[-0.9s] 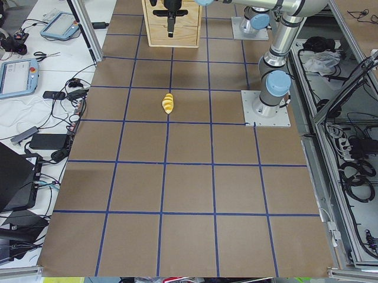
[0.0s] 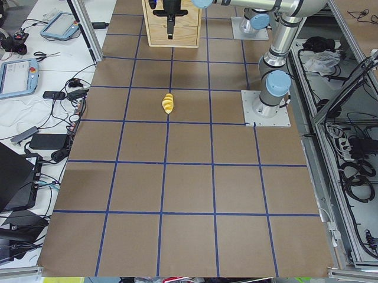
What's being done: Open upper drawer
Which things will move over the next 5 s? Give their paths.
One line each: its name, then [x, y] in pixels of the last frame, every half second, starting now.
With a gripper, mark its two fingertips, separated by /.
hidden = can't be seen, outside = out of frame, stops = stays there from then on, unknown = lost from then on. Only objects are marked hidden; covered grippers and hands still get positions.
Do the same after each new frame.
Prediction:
wooden drawer with black handle: [172, 5] [172, 5] [172, 5] [172, 5] [172, 5] [172, 6] [172, 6] [172, 9] [172, 12] [172, 15] [171, 18]
black robot gripper: [170, 39]/[170, 37] [167, 38]/[167, 35] [167, 31]/[167, 29] [169, 27]/[169, 26] [172, 26]/[172, 24] [172, 28]/[172, 26] [171, 29]/[171, 27] [169, 32]/[169, 31] [168, 37]/[168, 35] [167, 40]/[167, 38] [167, 43]/[167, 41]

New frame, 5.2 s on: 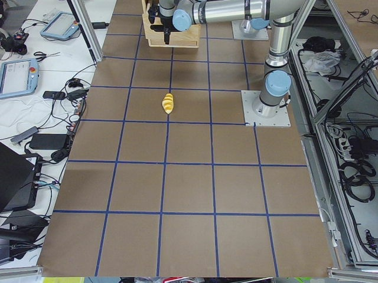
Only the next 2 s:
black robot gripper: [167, 44]/[167, 42] [166, 46]/[167, 43] [167, 43]/[168, 41] [169, 38]/[169, 36] [171, 33]/[171, 31]

